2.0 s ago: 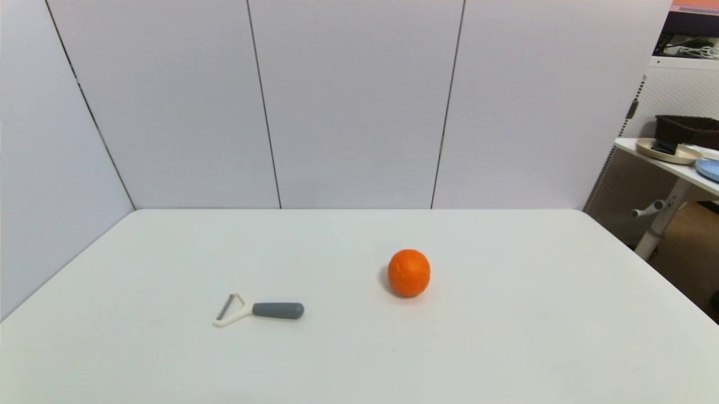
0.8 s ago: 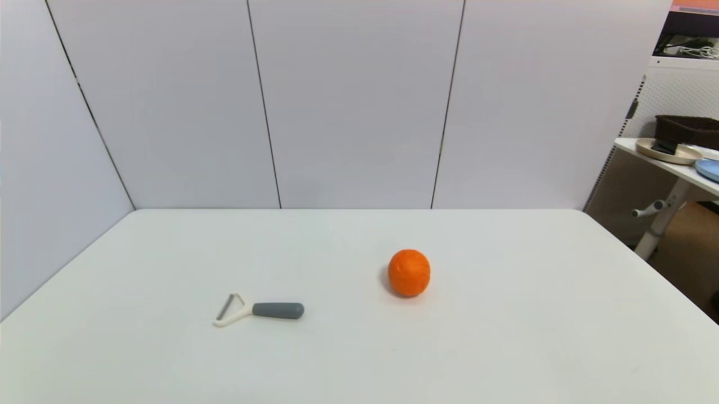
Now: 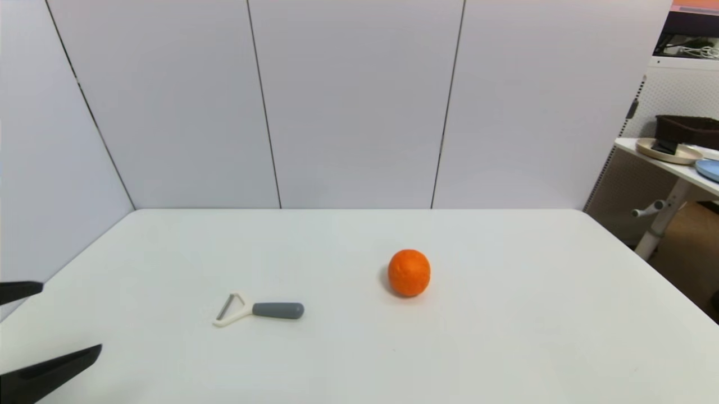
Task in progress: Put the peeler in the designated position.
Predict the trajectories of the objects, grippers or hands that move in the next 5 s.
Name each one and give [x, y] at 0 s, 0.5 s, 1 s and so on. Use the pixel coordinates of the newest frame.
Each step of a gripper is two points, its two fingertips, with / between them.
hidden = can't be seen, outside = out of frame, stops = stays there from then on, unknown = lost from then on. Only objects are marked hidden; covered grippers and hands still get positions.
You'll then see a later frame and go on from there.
white peeler with gray handle: [259, 310] [259, 310] [259, 310] [259, 310] [259, 310] [259, 310] [259, 310] [262, 303] [289, 262] [329, 225] [363, 222]
robot's left gripper: [46, 284]/[103, 344] [194, 257]/[204, 319] [250, 272]/[244, 328] [265, 272]/[261, 322] [268, 282]/[264, 330] [268, 286]/[264, 334] [268, 291]/[265, 328] [266, 303]/[266, 309] [282, 263]/[281, 269] [340, 201]/[340, 207] [390, 196]/[391, 202]

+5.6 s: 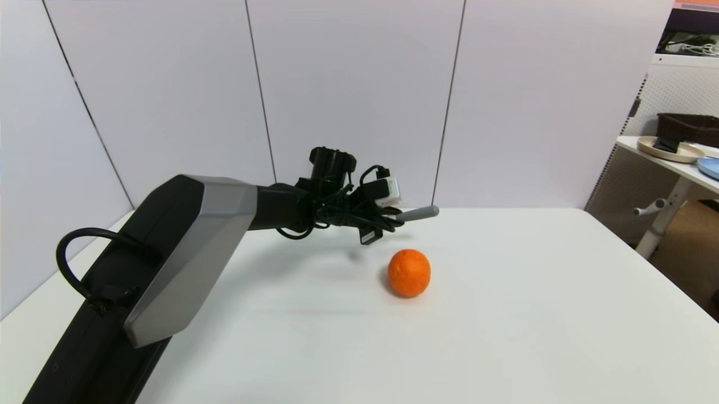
white peeler with gray handle: [403, 218] [402, 227] [401, 232] [399, 237] stops
robot's left gripper: [402, 216]/[403, 221] [401, 226]/[402, 232] [401, 230]/[402, 235] [398, 219]/[403, 244] [362, 179]/[371, 213] [302, 162]/[318, 205] [161, 239]/[198, 303] [50, 347]/outside outside outside outside

